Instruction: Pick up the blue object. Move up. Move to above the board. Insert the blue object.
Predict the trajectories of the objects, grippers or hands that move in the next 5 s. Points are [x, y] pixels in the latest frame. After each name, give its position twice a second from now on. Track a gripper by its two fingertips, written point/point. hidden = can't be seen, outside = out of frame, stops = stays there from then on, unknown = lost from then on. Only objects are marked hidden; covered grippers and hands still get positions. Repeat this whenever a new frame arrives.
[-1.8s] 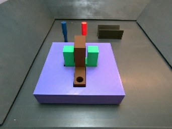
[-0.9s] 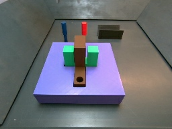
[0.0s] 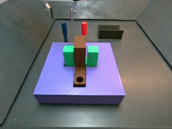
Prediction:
blue peg: [65, 32] [65, 32] [65, 32] [65, 32] [62, 31] [61, 31] [61, 31] [61, 31] [59, 25] [55, 5] hidden
gripper: [71, 19]/[52, 18] [70, 24]/[51, 22] [69, 27]/[51, 26] [69, 29]/[51, 27] [69, 30]/[51, 29] [65, 29]/[57, 29] [65, 28]/[57, 28] [64, 28]/[56, 28] [63, 22]/[55, 22] outside outside

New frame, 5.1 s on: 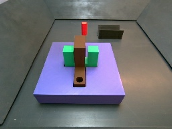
blue peg: hidden hidden hidden [79, 1] [76, 12] [75, 34] [75, 48] [76, 61] [77, 64] [79, 64] [80, 65]
gripper: outside outside outside outside [84, 2]/[64, 2] [84, 30]/[64, 30] [81, 57]/[63, 56] [83, 62]/[67, 61] [86, 62]/[70, 61] [87, 62]/[70, 60] [89, 62]/[73, 60]

